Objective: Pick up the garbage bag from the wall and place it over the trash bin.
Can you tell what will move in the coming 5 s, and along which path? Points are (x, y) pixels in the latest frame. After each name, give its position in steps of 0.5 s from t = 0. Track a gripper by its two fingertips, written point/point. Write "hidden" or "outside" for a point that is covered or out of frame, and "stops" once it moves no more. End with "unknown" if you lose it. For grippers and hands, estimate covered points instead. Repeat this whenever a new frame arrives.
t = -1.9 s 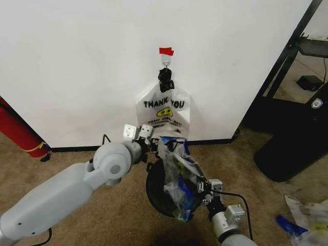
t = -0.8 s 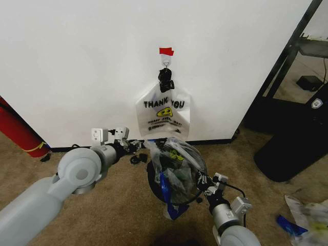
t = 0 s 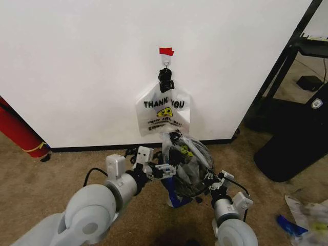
translucent printed plastic bag: (186, 168) (186, 168) (185, 167) (184, 167) (182, 165) (182, 165) (183, 164) (186, 163) (189, 162) (191, 161) (191, 161)
round black trash bin: (184, 169) (184, 169) (185, 169) (186, 168) (187, 166) (187, 166) (187, 166) (189, 164) (190, 163) stops
robot's left gripper: (157, 155)/(178, 160) (162, 162)/(175, 165) (165, 163)/(167, 163) (157, 166)/(158, 166) (149, 169)/(150, 169) (151, 157)/(151, 157) (142, 161)/(147, 162) (143, 150)/(156, 152) (168, 155)/(171, 156) (179, 160)/(179, 160) (188, 158)/(188, 158)
robot's right gripper: (207, 167)/(207, 167) (206, 166)/(206, 166) (206, 166)/(206, 166) (207, 169)/(207, 169) (209, 168)/(209, 167) (205, 171)/(205, 171) (209, 170)/(208, 170) (211, 168)/(211, 168) (213, 164)/(213, 164) (216, 163)/(216, 163) (218, 162)/(218, 162)

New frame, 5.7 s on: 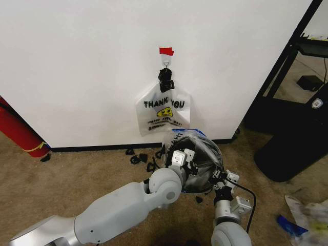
translucent printed plastic bag: (192, 161) (188, 163) (185, 164) (183, 165) (183, 165) (184, 165) (183, 165) (181, 167) stops
round black trash bin: (193, 163) (190, 165) (189, 166) (188, 167) (188, 167) (189, 166) (188, 167) (187, 169) stops
robot's left gripper: (195, 161)/(195, 161) (193, 161)/(193, 161) (193, 160)/(193, 160) (191, 162)/(191, 162) (189, 160)/(189, 160) (192, 156)/(192, 156) (191, 157)/(191, 157) (190, 162)/(190, 162) (189, 166)/(189, 166) (188, 164)/(188, 165) (190, 162)/(190, 162)
robot's right gripper: (218, 162)/(218, 162) (216, 163)/(215, 163) (214, 164)/(214, 164) (211, 166)/(211, 166) (214, 166)/(214, 166) (214, 167)/(214, 167) (212, 168)/(212, 168) (211, 169)/(211, 169) (208, 169)/(208, 169) (210, 167)/(210, 167) (208, 170)/(208, 170)

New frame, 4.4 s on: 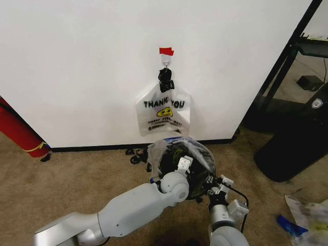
translucent printed plastic bag: (181, 168) (181, 167) (181, 169) (181, 169) (179, 168) (181, 167) (184, 167) (190, 166) (196, 164) stops
round black trash bin: (186, 170) (186, 169) (185, 171) (185, 170) (183, 170) (185, 169) (188, 168) (193, 166) (198, 165) stops
robot's left gripper: (188, 166)/(188, 166) (190, 160)/(190, 160) (190, 164)/(190, 164) (192, 168)/(192, 168) (191, 172)/(191, 172) (193, 170)/(193, 170) (196, 168)/(196, 168) (183, 148)/(190, 149) (158, 151)/(174, 151) (160, 159)/(171, 160) (165, 161)/(166, 161)
robot's right gripper: (209, 168)/(209, 168) (208, 169)/(208, 169) (207, 171)/(207, 171) (211, 169)/(211, 169) (208, 167)/(208, 167) (207, 168)/(207, 168) (212, 168)/(212, 168) (215, 171)/(215, 171) (220, 171)/(220, 171) stops

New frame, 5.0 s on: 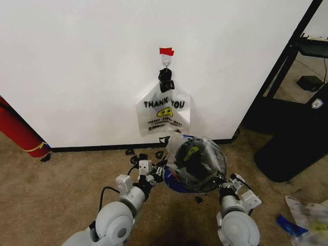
translucent printed plastic bag: (194, 163) (191, 165) (190, 165) (188, 167) (184, 170) (179, 173) (178, 173) stops
round black trash bin: (198, 165) (196, 166) (195, 166) (193, 168) (189, 171) (185, 173) (184, 173) (183, 173) (183, 173) (182, 172) (181, 171)
robot's left gripper: (165, 161)/(166, 161) (161, 163)/(161, 163) (162, 166)/(162, 166) (150, 163)/(158, 163) (146, 142)/(163, 141) (153, 139)/(167, 138) (153, 144)/(161, 143) (158, 145)/(158, 145) (156, 150)/(156, 150) (146, 140)/(155, 140) (107, 128)/(128, 129)
robot's right gripper: (219, 171)/(219, 171) (216, 173)/(216, 173) (215, 172)/(215, 172) (215, 174)/(215, 174) (209, 175)/(209, 175) (206, 175)/(206, 175) (205, 175)/(205, 175) (204, 175)/(204, 175) (204, 174)/(204, 174) (203, 176)/(203, 176) (202, 173)/(202, 173)

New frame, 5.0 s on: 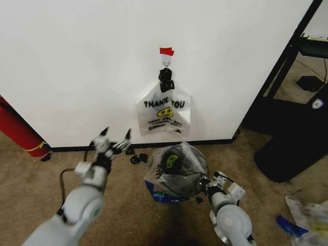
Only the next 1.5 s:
translucent printed plastic bag: (176, 172) (166, 175) (163, 176) (161, 176)
round black trash bin: (181, 171) (171, 173) (167, 174) (165, 174)
robot's left gripper: (107, 128)/(128, 129) (79, 155)/(103, 152) (84, 155)/(107, 151) (89, 156)/(112, 152)
robot's right gripper: (202, 173)/(202, 173) (192, 173)/(192, 173) (192, 175)/(186, 172) (199, 170)/(185, 163)

